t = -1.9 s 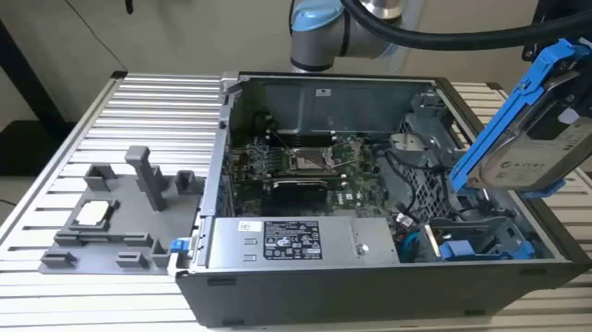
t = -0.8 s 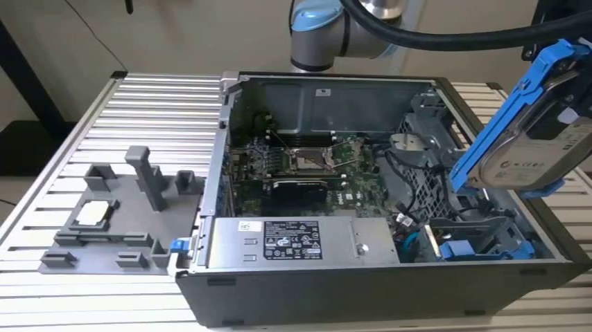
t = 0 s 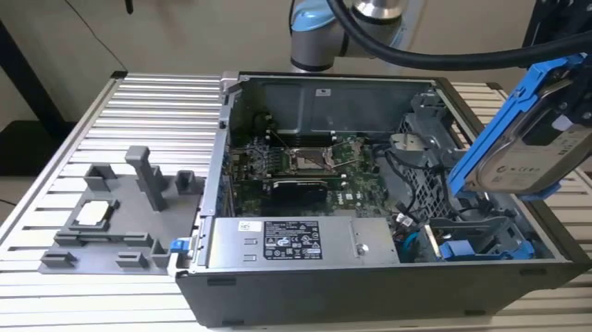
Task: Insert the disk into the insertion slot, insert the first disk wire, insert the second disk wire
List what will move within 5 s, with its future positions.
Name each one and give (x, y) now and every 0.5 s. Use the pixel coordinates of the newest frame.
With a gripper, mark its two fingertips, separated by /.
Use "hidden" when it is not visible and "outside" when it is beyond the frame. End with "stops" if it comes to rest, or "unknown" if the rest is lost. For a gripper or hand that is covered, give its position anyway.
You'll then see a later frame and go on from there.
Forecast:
hard disk in blue caddy: (543, 133) (541, 136) (538, 140) (536, 143) (534, 146) (532, 149) (530, 154) (527, 158) (525, 163) (522, 167) (520, 172)
gripper: (518, 124)/(534, 140) (517, 127)/(531, 144) (514, 130)/(529, 147) (513, 133)/(527, 150) (511, 136)/(525, 152) (509, 138)/(523, 155) (506, 143)/(519, 159) (504, 147)/(517, 163) (502, 151)/(515, 168) (502, 155)/(515, 172) (500, 162)/(513, 179)

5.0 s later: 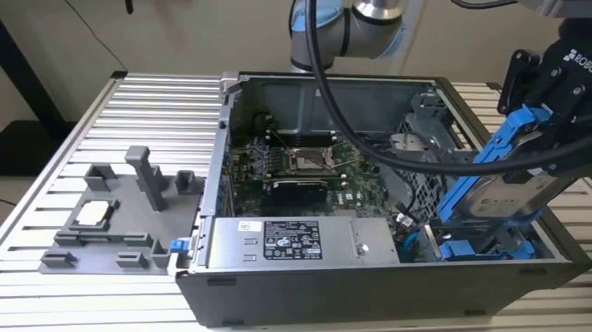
hard disk in blue caddy: (520, 172) (517, 177) (514, 182) (512, 185) (511, 188) (510, 190) (509, 193) (506, 196) (504, 200) (502, 203) (498, 207)
gripper: (500, 162)/(513, 179) (498, 166)/(511, 183) (495, 170)/(508, 187) (495, 173)/(507, 190) (493, 176)/(506, 193) (493, 179)/(505, 196) (492, 180)/(505, 198) (491, 183)/(503, 200) (488, 186)/(500, 203) (484, 190)/(496, 207) (480, 194)/(491, 211)

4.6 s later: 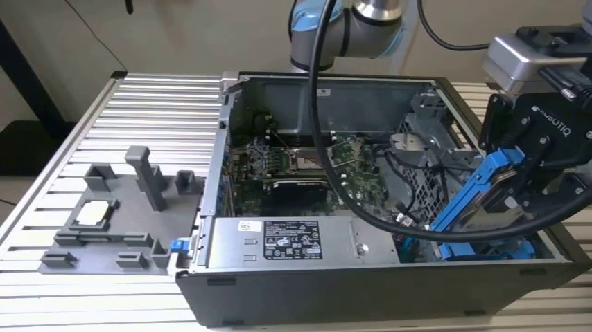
hard disk in blue caddy: (501, 204) (498, 208) (494, 212) (491, 216) (486, 222) (480, 229) (474, 236) (464, 251) stops
gripper: (483, 191)/(495, 208) (479, 195)/(490, 212) (475, 199)/(486, 216) (472, 203)/(482, 220) (469, 207)/(480, 223) (468, 208)/(478, 225) (468, 208)/(478, 225) (467, 205)/(480, 227) (475, 195)/(489, 217) (481, 185)/(497, 208) (489, 184)/(504, 207)

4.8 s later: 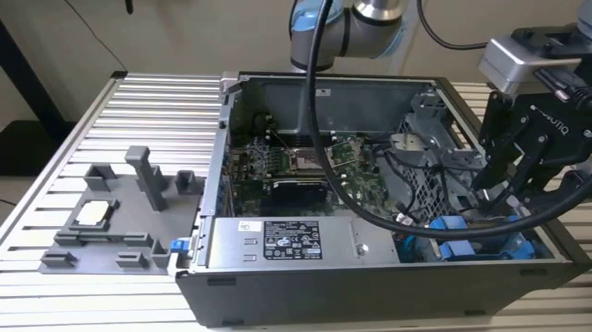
gripper: (484, 185)/(500, 207) (495, 182)/(511, 204) (496, 179)/(513, 201) (494, 176)/(511, 197) (493, 171)/(509, 192) (497, 168)/(515, 189) (492, 165)/(509, 185) (490, 165)/(507, 185) (489, 166)/(506, 186) (491, 169)/(504, 183) (495, 173)/(500, 179)

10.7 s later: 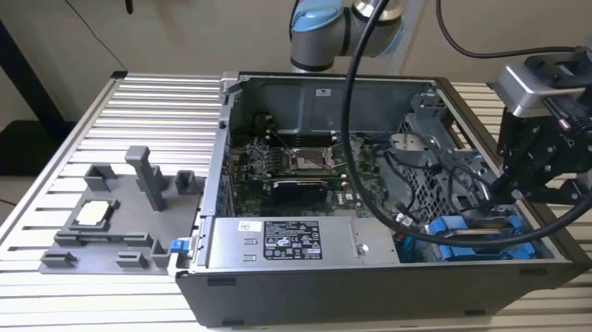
gripper: (500, 191)/(504, 197) (501, 193)/(505, 199) (502, 194)/(506, 200) (500, 197)/(504, 203) (498, 200)/(501, 207) (497, 204)/(501, 211) (497, 206)/(501, 213) (496, 207)/(500, 214) stops

